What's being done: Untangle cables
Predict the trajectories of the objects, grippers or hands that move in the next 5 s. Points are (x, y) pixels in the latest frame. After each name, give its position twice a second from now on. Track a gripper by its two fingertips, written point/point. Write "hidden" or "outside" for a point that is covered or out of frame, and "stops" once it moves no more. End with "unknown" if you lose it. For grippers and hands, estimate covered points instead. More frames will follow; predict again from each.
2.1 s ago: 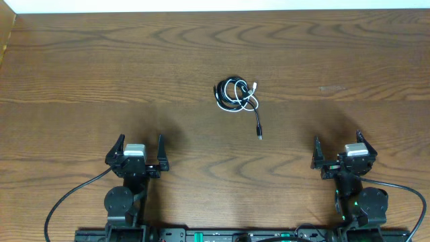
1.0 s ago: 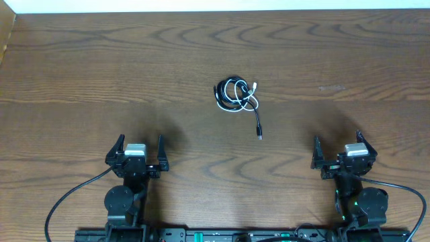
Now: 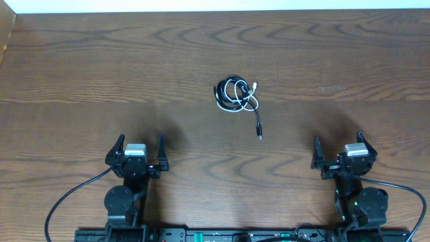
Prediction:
robot's left gripper: (125, 136)/(160, 138) (125, 136)/(160, 138) (126, 139)/(161, 138) (120, 152)/(157, 150) (103, 148)/(145, 146) (115, 127)/(154, 125) (114, 127)/(154, 125) (115, 129)/(155, 128) (109, 108)/(152, 111) (125, 98)/(147, 99) (116, 84)/(157, 87)
robot's right gripper: (316, 137)/(354, 132) (316, 137)/(354, 132) (316, 137)/(354, 132) (316, 137)/(354, 132) (316, 137)/(354, 132) (318, 136)/(356, 132) (362, 156)/(419, 151) (343, 111)/(393, 105) (314, 101)/(352, 95) (323, 100)/(338, 97) (313, 98)/(351, 90)

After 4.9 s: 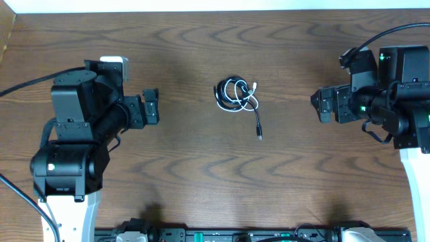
robot's left gripper: (115, 89)/(156, 91) (144, 69)/(179, 73) (180, 66)/(210, 74) (189, 66)/(216, 74) (201, 75)/(226, 81) (213, 77)/(235, 82) (214, 82)/(230, 85) (222, 84)/(236, 86) (227, 81)/(241, 84) (235, 83)/(250, 87) (230, 82)/(245, 87)
robot's right gripper: (312, 98)/(351, 91) (310, 98)/(348, 92) (304, 90)/(340, 84) (301, 76)/(335, 68) (294, 85)/(322, 82) (296, 93)/(321, 92) stops

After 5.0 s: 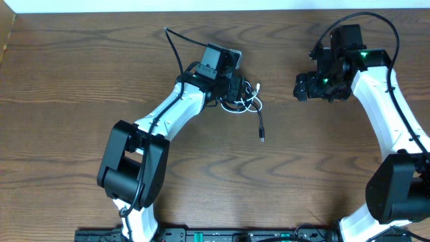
black cable: (238, 99) (238, 99) (238, 99) (238, 99) (238, 99) (237, 97) (235, 91) (227, 86) (224, 87) (217, 79) (220, 79)
white cable: (245, 98) (245, 98) (245, 98) (244, 99) (244, 99) (240, 92) (232, 82) (225, 77) (221, 78) (214, 71) (215, 73)
robot's left gripper: (230, 82)/(245, 87) (232, 86)/(246, 90) (236, 89)/(247, 93) (239, 89)/(248, 92) (242, 96)/(243, 96) (243, 75)/(244, 76) (236, 61)/(237, 61) (234, 56)/(235, 56) (226, 47)/(227, 47) (216, 35)/(218, 34) (213, 37)/(214, 37)
robot's right gripper: (295, 93)/(321, 92) (295, 93)/(321, 92) (295, 93)/(322, 93) (295, 94)/(322, 94) (294, 95)/(322, 95) (293, 95)/(321, 95) (271, 90)/(295, 88) (243, 94)/(258, 89) (234, 91)/(247, 86) (232, 90)/(244, 84) (236, 77)/(252, 70)

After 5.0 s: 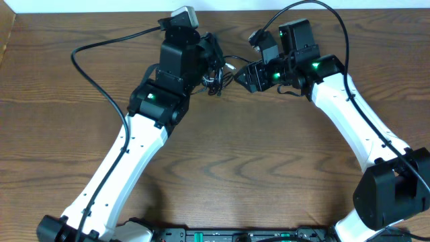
black cable: (220, 79) (216, 83) (217, 88) (222, 86) (228, 81) (235, 76) (227, 84) (220, 84) (224, 90) (234, 90) (240, 92)
white cable: (215, 73) (211, 76) (213, 80) (213, 78) (210, 74) (207, 69) (198, 75) (164, 75) (146, 99) (194, 87) (230, 80)
robot's left gripper: (213, 37)/(214, 37) (211, 44)/(212, 44) (220, 45)/(222, 45) (223, 45)/(224, 45) (209, 53)/(211, 53) (175, 60)/(176, 59) (159, 64)/(160, 64) (104, 66)/(105, 65) (121, 62)/(122, 61) (218, 48)/(219, 48) (235, 49)/(237, 49)
robot's right gripper: (236, 77)/(252, 70) (240, 71)/(253, 66) (241, 70)/(256, 64) (250, 68)/(251, 67) (262, 63)/(262, 63) (306, 69)/(306, 69) (316, 74)/(316, 74) (350, 80)/(350, 80) (353, 84)/(353, 84) (343, 84)/(343, 84) (331, 72)/(353, 76)

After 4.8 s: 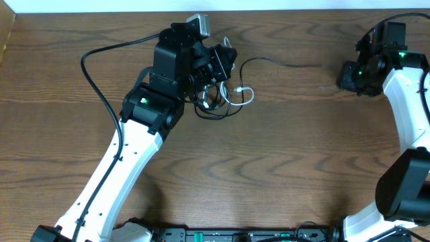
white cable: (228, 83) (233, 76) (267, 89) (277, 91) stops
robot's left gripper: (233, 51)/(235, 51) (237, 38)/(238, 37) (198, 41)/(208, 38) (176, 62)/(192, 58) (182, 71)/(199, 70) (186, 79)/(204, 80) (188, 88)/(205, 89) (191, 88)/(208, 89) stops
robot's right gripper: (336, 80)/(352, 84) (307, 73)/(327, 76) (282, 83)/(301, 83) (272, 94)/(291, 89) (255, 98)/(275, 88) (254, 92)/(274, 87) (252, 89)/(269, 87) (252, 88)/(266, 88) (248, 91)/(255, 91) (251, 90)/(251, 90) (266, 65)/(266, 65)

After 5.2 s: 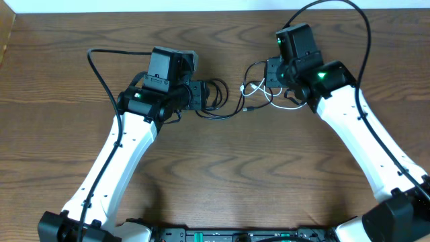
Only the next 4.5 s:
robot's left gripper: (192, 91)/(208, 91) (192, 90)/(208, 91) (189, 90)/(211, 92) (187, 94)/(212, 96) (186, 97)/(211, 99) (186, 98)/(211, 99) (186, 98)/(211, 99) (186, 98)/(211, 99) (187, 94)/(211, 96) (187, 90)/(212, 93)
robot's right gripper: (270, 69)/(280, 69) (265, 81)/(281, 81) (260, 89)/(280, 88) (264, 89)/(285, 88) (264, 85)/(279, 84) (269, 95)/(269, 95) (263, 95)/(263, 95) (267, 71)/(267, 71) (288, 67)/(288, 67) (288, 61)/(288, 61)

